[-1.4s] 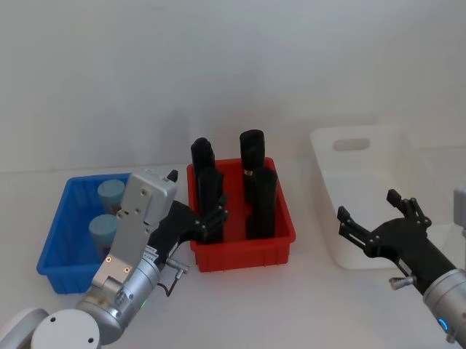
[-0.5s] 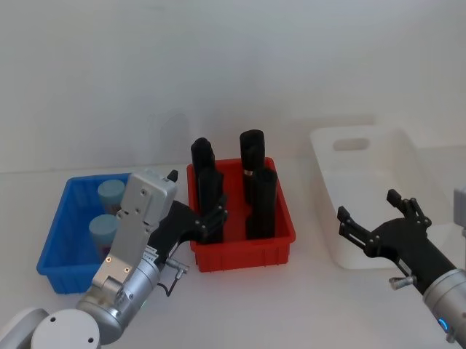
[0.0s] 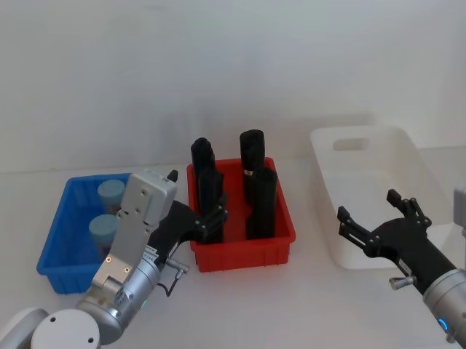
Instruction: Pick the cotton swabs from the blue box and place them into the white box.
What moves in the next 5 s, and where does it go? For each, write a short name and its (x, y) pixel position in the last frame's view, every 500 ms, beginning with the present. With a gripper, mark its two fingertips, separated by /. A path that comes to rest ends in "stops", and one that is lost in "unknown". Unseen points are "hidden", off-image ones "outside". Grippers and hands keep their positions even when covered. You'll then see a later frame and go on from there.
cotton swab jar with light blue lid: (107, 239) hidden hidden hidden hidden hidden (107, 239) (107, 239) (106, 237) (110, 226) (129, 205)
robot's left gripper: (174, 177)/(221, 199) (174, 176)/(221, 198) (166, 180)/(212, 198) (136, 189)/(181, 203) (100, 209)/(144, 219) (84, 221)/(127, 229) (81, 223)/(123, 230) (82, 224)/(122, 230) (89, 223)/(117, 227) (93, 211)/(120, 217) (111, 185)/(138, 193)

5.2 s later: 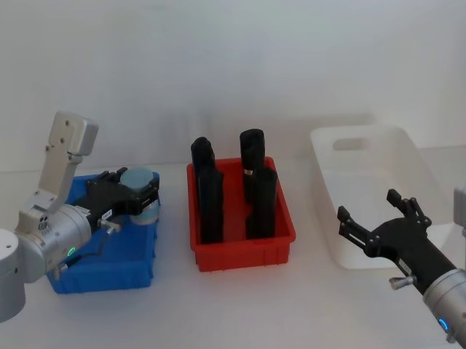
cotton swab jar with light blue lid: (140, 196) (173, 196) (206, 196) (218, 197) stops
robot's left gripper: (126, 176)/(153, 185) (168, 171)/(196, 183) (198, 170)/(226, 184) (208, 171)/(234, 186) (210, 171)/(237, 186) stops
robot's right gripper: (341, 211)/(388, 194) (341, 211)/(388, 194) (341, 211)/(388, 194) (337, 213)/(384, 195) (313, 226)/(354, 199) (275, 241)/(311, 204) (241, 239)/(270, 197) (226, 232)/(251, 191) (218, 223)/(242, 184) (216, 210)/(232, 184) (214, 208)/(228, 184)

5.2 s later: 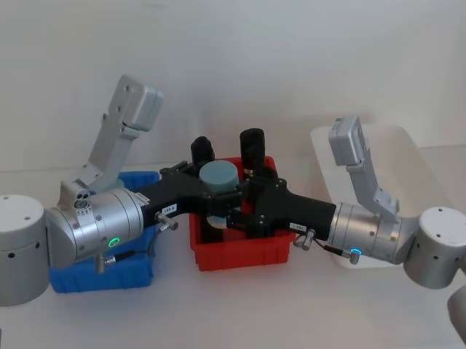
cotton swab jar with light blue lid: (220, 194) (223, 193) (244, 190) (286, 178) (329, 168) (368, 177) (388, 197) (396, 215) (403, 230) stops
robot's left gripper: (207, 169)/(243, 189) (204, 168)/(244, 190) (204, 168)/(244, 190) (204, 168)/(244, 190) (204, 168)/(244, 190) (204, 168)/(244, 190) (204, 168)/(244, 190) (204, 168)/(244, 190) (199, 168)/(240, 191) (188, 170)/(231, 193) (179, 173)/(225, 196)
robot's right gripper: (214, 207)/(228, 184) (217, 205)/(231, 182) (237, 201)/(252, 180) (276, 188)/(294, 171) (319, 174)/(340, 161) (358, 172)/(383, 162) (378, 178)/(416, 167) (384, 170)/(425, 159) (378, 176)/(420, 164) (363, 190)/(406, 176) (348, 204)/(394, 188)

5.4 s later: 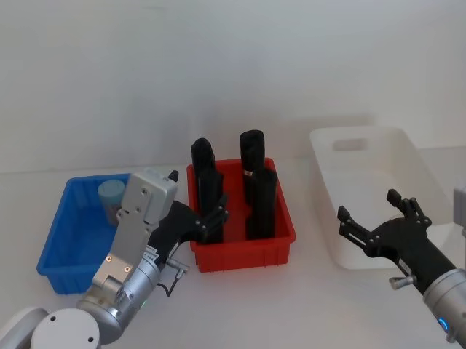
black garbage bag roll: (262, 204) (262, 204) (262, 204) (262, 204) (262, 204) (262, 204) (262, 204) (262, 204) (264, 190) (281, 161) (321, 138)
robot's right gripper: (341, 211)/(388, 194) (341, 211)/(388, 194) (333, 214)/(379, 196) (305, 212)/(346, 191) (272, 202)/(309, 179) (253, 199)/(288, 175) (244, 197)/(276, 175) (245, 190)/(263, 178) (250, 175)/(264, 167) (267, 139)/(280, 131) (310, 111)/(325, 105)

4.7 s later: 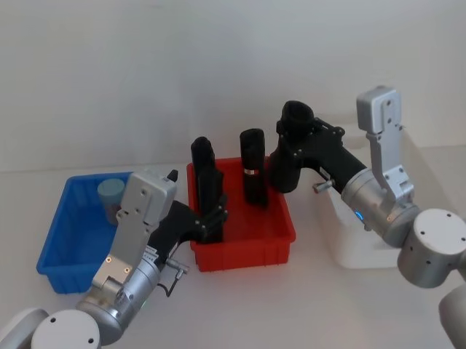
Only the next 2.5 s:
black garbage bag roll: (291, 147) (341, 132) (365, 179) (389, 217) (392, 225) (392, 225)
robot's right gripper: (279, 125)/(294, 118) (333, 108)/(349, 101) (362, 117)/(384, 109) (357, 127)/(399, 112) (356, 130)/(402, 114) (357, 131)/(403, 115)

